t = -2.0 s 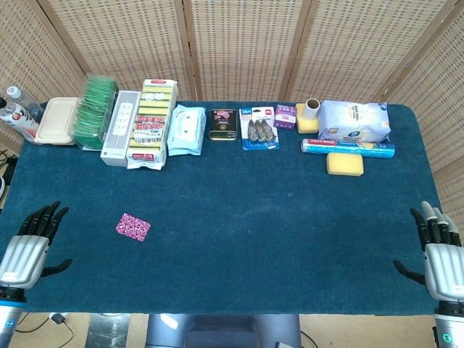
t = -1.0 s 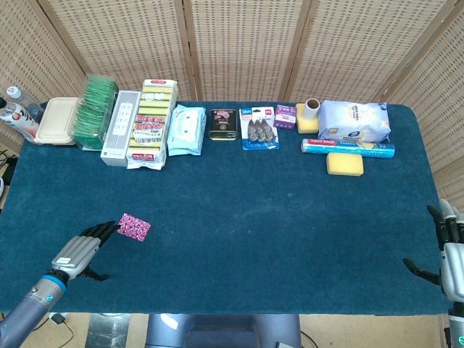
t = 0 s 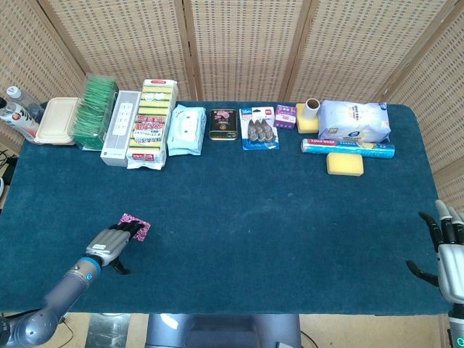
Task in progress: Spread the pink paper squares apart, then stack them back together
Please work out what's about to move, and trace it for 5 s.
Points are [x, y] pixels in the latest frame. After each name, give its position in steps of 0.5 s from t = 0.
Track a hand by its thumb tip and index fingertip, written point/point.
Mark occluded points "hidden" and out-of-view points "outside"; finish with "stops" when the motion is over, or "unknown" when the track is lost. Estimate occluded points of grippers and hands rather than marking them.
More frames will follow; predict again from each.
pink patterned paper square: [134, 227] [139, 224] [144, 222] [144, 222] [144, 222] [144, 222] [149, 222] [163, 224] [166, 225] [169, 225] [178, 229]
pink patterned paper square: hidden [135, 227] [136, 226] [136, 226] [136, 226] [136, 226] [137, 226] [151, 225] [152, 226] [152, 226] [156, 229]
left robot hand: [130, 272]/[144, 225] [140, 270]/[155, 224] [150, 266]/[166, 219] [150, 263]/[167, 217] [134, 266]/[150, 219] [129, 268]/[144, 221] [135, 269]/[150, 224] [148, 270]/[167, 224] [153, 269]/[171, 223] [151, 269]/[168, 225] [157, 274]/[177, 229]
right robot hand: [407, 262]/[420, 213] [406, 266]/[413, 219] [405, 264]/[410, 219] [402, 260]/[407, 214] [395, 256]/[400, 212] [395, 256]/[403, 210] [397, 258]/[407, 210] [398, 259]/[409, 209] stops

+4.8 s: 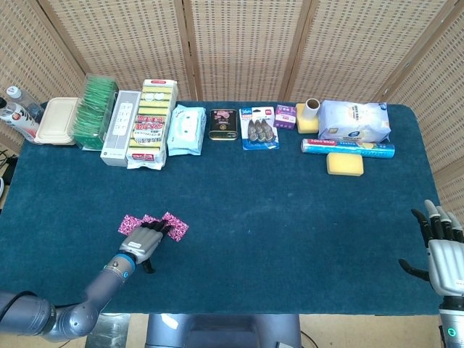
pink patterned paper square: [173, 226] [186, 232] [193, 236] [197, 239] stops
pink patterned paper square: [154, 228] [159, 231] [160, 233] [160, 233] [160, 233] [160, 230] [161, 226] [163, 223] stops
left robot hand: [154, 272]/[173, 227] [162, 277]/[183, 233] [171, 281]/[195, 237] [172, 281]/[196, 235] [155, 289]/[177, 243] [156, 279]/[176, 234] [159, 269]/[178, 224] [164, 262]/[183, 218] [169, 260]/[188, 215] [158, 259]/[177, 213] [132, 243]/[145, 202]

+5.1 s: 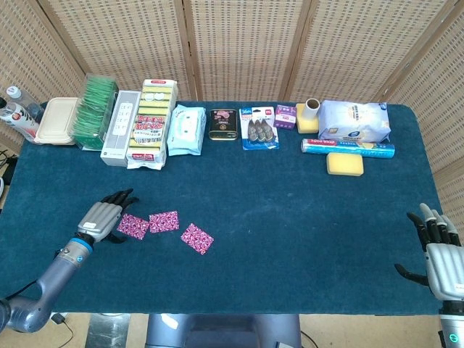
pink patterned paper square: [133, 226] [133, 226] [133, 226] [133, 226] [133, 226] [133, 226] [133, 227] [130, 225] [144, 224] [180, 234] [195, 239]
left robot hand: [126, 239]/[138, 199] [126, 239]/[137, 209] [127, 239]/[137, 213] [129, 239]/[138, 213] [129, 239]/[138, 214] [129, 239]/[138, 214] [128, 240]/[137, 216] [125, 238]/[133, 214] [137, 237]/[148, 211] [171, 245]/[186, 222] [187, 250]/[203, 226]

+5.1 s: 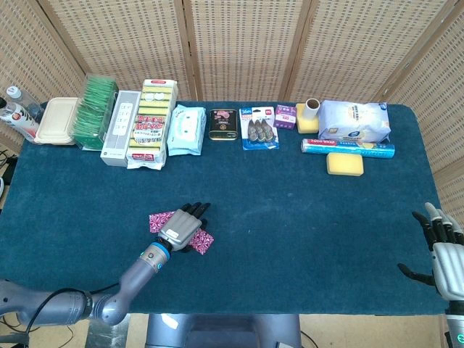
left robot hand: [188, 250]/[205, 227] [191, 249]/[207, 226] [191, 250]/[206, 226] [192, 249]/[206, 223] [180, 241]/[192, 210] [162, 234]/[170, 195] [159, 236]/[165, 195] [156, 238]/[162, 197] [157, 237]/[162, 204] [157, 237]/[162, 207] [157, 236]/[162, 210]

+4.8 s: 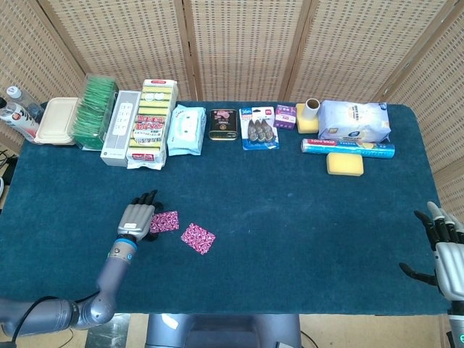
pink patterned paper square: [164, 222] [165, 222] [168, 223] [177, 226] [192, 234] [199, 239] stops
left robot hand: [157, 236]/[162, 210] [157, 236]/[163, 211] [159, 237]/[166, 212] [165, 239]/[177, 215] [176, 244]/[194, 221] [181, 245]/[201, 224] [183, 246]/[202, 224] [184, 246]/[204, 224] [184, 246]/[207, 222] [183, 247]/[205, 219] [182, 248]/[203, 218]

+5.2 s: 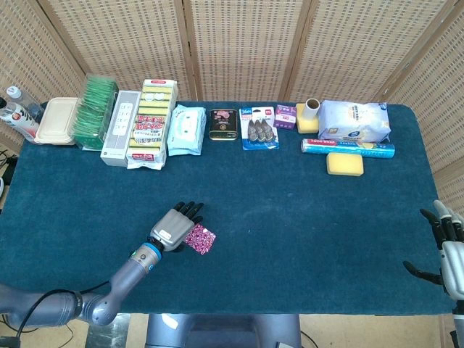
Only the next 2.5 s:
left robot hand: [182, 249]/[203, 218] [183, 249]/[204, 218] [183, 249]/[204, 219] [185, 248]/[203, 222] [176, 246]/[195, 215] [153, 242]/[174, 199]

